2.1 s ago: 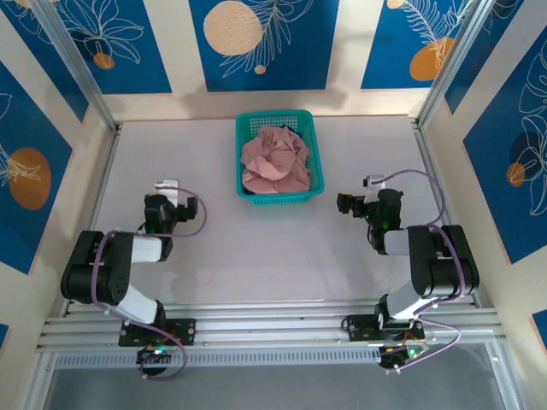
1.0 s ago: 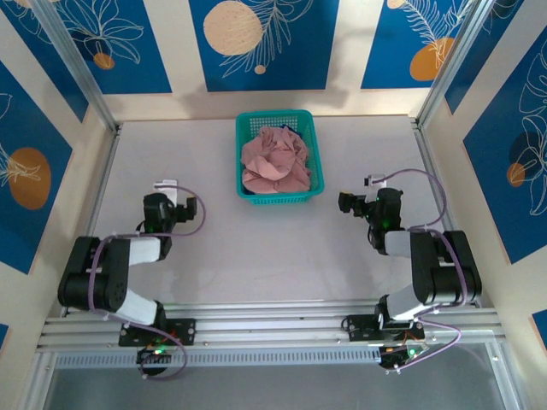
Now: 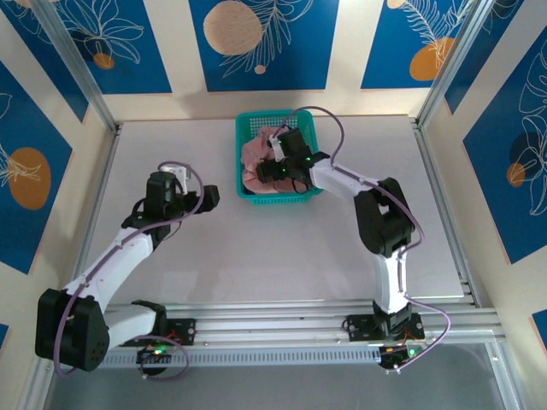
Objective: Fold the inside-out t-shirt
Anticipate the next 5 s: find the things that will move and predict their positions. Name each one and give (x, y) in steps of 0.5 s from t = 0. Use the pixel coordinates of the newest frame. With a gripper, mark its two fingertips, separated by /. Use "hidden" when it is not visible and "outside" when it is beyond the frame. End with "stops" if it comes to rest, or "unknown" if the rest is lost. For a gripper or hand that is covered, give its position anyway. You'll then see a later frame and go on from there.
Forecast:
pink t-shirt: (275, 161) (280, 157) (332, 160) (350, 214) (350, 214) (333, 205) (330, 212) (330, 212) (330, 212) (327, 212) (301, 209)
teal plastic basket: (279, 157) (279, 157) (279, 157) (272, 158) (246, 159) (196, 152) (171, 155) (168, 155) (121, 149) stops
blue garment: (273, 162) (273, 162) (273, 162) (268, 164) (245, 165) (196, 158) (171, 160) (169, 159) (124, 155) stops
robot's left gripper: (186, 193)/(214, 191) (182, 196)/(211, 193) (186, 192)/(214, 189) (222, 171)/(242, 172) (198, 162)/(210, 164) (139, 170)/(154, 169) (189, 143)/(212, 144) (222, 161)/(241, 162) (178, 147)/(197, 145) (181, 136)/(201, 132) (204, 174)/(223, 168)
robot's right gripper: (262, 172)/(282, 165) (277, 126)/(278, 126) (354, 92)/(355, 91) (377, 148)/(378, 148) (367, 129)/(369, 130) (321, 131)/(322, 131) (301, 141)/(301, 141) (309, 141)/(310, 141) (306, 143)/(307, 143) (284, 144)/(285, 144) (303, 178)/(320, 177)

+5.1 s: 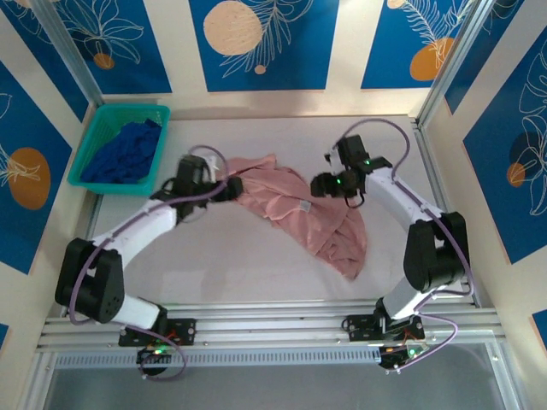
pink t-shirt: (296, 208) (296, 208) (295, 208) (294, 207) (290, 204) (283, 200) (271, 197) (268, 199) (267, 197) (263, 190) (252, 124)
robot's left gripper: (221, 187)/(240, 184) (326, 214)/(341, 228) (331, 215)/(335, 221) (322, 205)/(322, 205) (291, 167)/(291, 167) (272, 151)/(272, 151) (217, 133)/(217, 133) (217, 143)/(217, 143) (214, 141)/(214, 141) (186, 154)/(186, 154) (140, 83)/(140, 83)
robot's right gripper: (314, 190)/(332, 190) (355, 195)/(370, 202) (364, 199)/(379, 208) (352, 208)/(367, 217) (346, 220)/(361, 229) (336, 227)/(352, 235) (314, 239)/(332, 243) (262, 257)/(279, 252) (263, 260)/(269, 257) (315, 178)/(315, 178) (351, 69)/(352, 69)

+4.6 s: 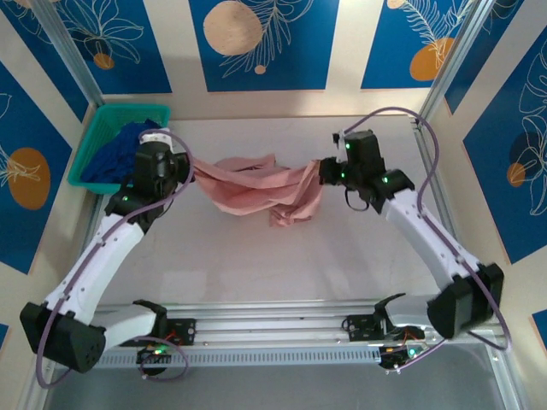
pink t-shirt: (262, 188) (250, 108) (269, 146) (266, 108) (259, 123) (265, 174) (270, 192) stops
robot's left gripper: (182, 157)/(182, 157) (105, 70)/(105, 70) (112, 54)/(112, 54) (127, 9)/(127, 9) (139, 119)/(139, 119) (203, 250)/(206, 250) (236, 234)/(252, 241) (284, 237)/(293, 251) (288, 240)/(293, 248) (287, 239)/(291, 245) (287, 239)/(289, 242)
robot's right gripper: (323, 166)/(323, 166) (372, 56)/(373, 55) (398, 46)/(399, 46) (387, 9)/(388, 9) (366, 71)/(367, 71) (343, 204)/(345, 205) (339, 201)/(349, 205) stops

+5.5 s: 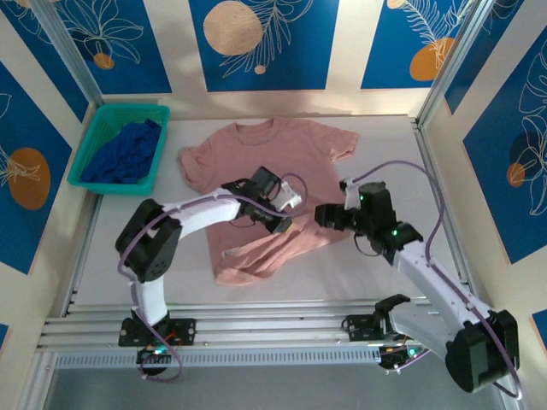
pink t-shirt: (269, 191) (268, 190) (266, 187) (266, 184) (266, 181) (267, 179) (272, 176) (273, 179) (265, 174) (266, 178) (265, 164)
robot's left gripper: (289, 226)/(289, 226) (283, 206)/(283, 206) (279, 197)/(279, 197) (278, 181)/(278, 181) (277, 174)/(277, 174) (279, 178)/(279, 178) (297, 184)/(297, 184) (320, 182)/(320, 182) (319, 173)/(319, 173) (230, 136)/(230, 136) (183, 129)/(183, 129)
robot's right gripper: (316, 210)/(332, 209) (275, 236)/(284, 230) (293, 229)/(297, 228) (280, 233)/(289, 228) (265, 220)/(272, 215) (258, 207)/(265, 202) (261, 200)/(271, 192) (258, 186)/(274, 176) (259, 180)/(275, 171) (273, 191)/(273, 191) (272, 187)/(272, 186)

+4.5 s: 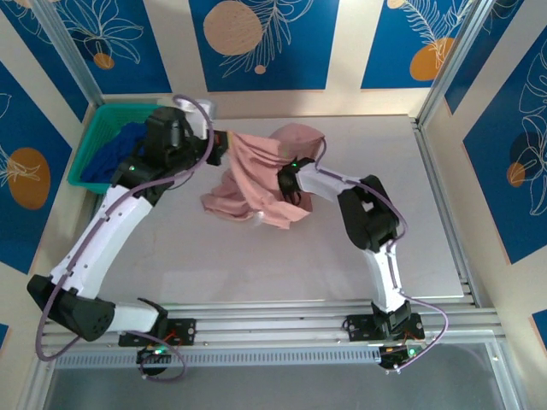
pink t-shirt: (266, 178) (265, 164) (255, 182) (260, 180) (266, 165) (270, 164) (277, 173) (275, 178) (273, 177) (276, 171) (277, 169)
robot's left gripper: (228, 136)/(228, 136) (184, 129)/(184, 129) (163, 133)/(163, 133) (211, 157)/(211, 157) (216, 191)/(216, 191) (213, 207)/(213, 207) (214, 174)/(231, 172) (265, 147)/(269, 147) (243, 158)/(245, 157) (210, 162)/(223, 159) (229, 141)/(244, 140)
robot's right gripper: (273, 191)/(273, 191) (271, 187)/(272, 186) (274, 189)/(274, 189) (260, 157)/(261, 157) (269, 108)/(269, 108) (282, 89)/(282, 89) (283, 112)/(283, 111) (279, 119)/(279, 119) (279, 93)/(279, 93) (282, 76)/(282, 76) (281, 76)/(281, 76)

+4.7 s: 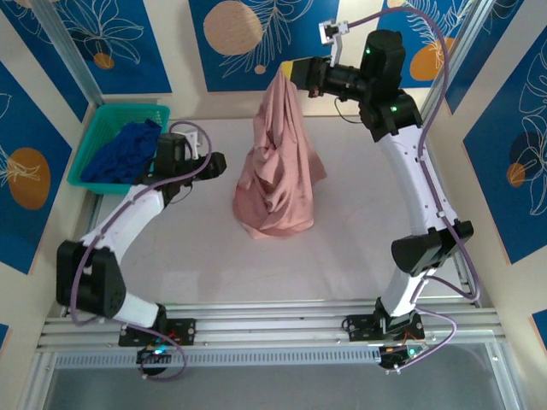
pink t-shirt: (277, 168) (277, 170) (278, 171) (257, 135) (279, 192) (279, 212) (282, 214) (285, 214) (291, 188) (291, 195) (291, 199)
robot's left gripper: (207, 164)/(224, 161) (244, 128)/(257, 128) (260, 132)/(260, 132) (201, 84)/(201, 84) (277, 198)/(277, 198) (289, 229)/(298, 239) (291, 208)/(304, 214) (305, 198)/(306, 198) (309, 143)/(309, 143) (281, 153)/(284, 153) (278, 193)/(292, 195)
robot's right gripper: (282, 66)/(283, 66) (279, 82)/(280, 82) (289, 84)/(289, 84) (319, 78)/(320, 78) (305, 138)/(306, 138) (331, 198)/(331, 198) (342, 205)/(342, 205) (344, 186)/(344, 186) (340, 127)/(340, 127) (327, 143)/(328, 143) (333, 154)/(333, 154)

